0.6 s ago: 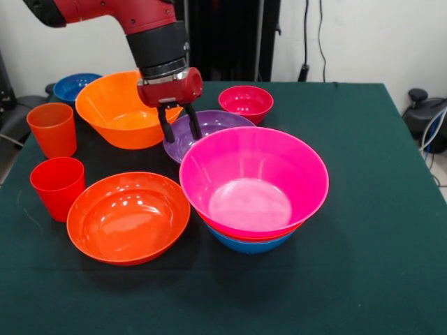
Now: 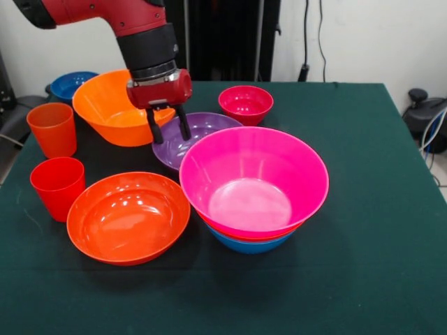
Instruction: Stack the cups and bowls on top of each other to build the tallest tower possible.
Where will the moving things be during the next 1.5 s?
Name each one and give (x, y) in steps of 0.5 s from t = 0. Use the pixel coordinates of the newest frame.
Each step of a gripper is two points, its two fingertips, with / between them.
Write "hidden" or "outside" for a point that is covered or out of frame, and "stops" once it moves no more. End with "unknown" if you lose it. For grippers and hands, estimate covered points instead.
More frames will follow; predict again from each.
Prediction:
purple shallow bowl: (199, 142) (182, 145) stops
gripper: (185, 140)/(164, 142) (171, 136)/(150, 139) (168, 135)/(146, 138) (140, 120)/(117, 121)

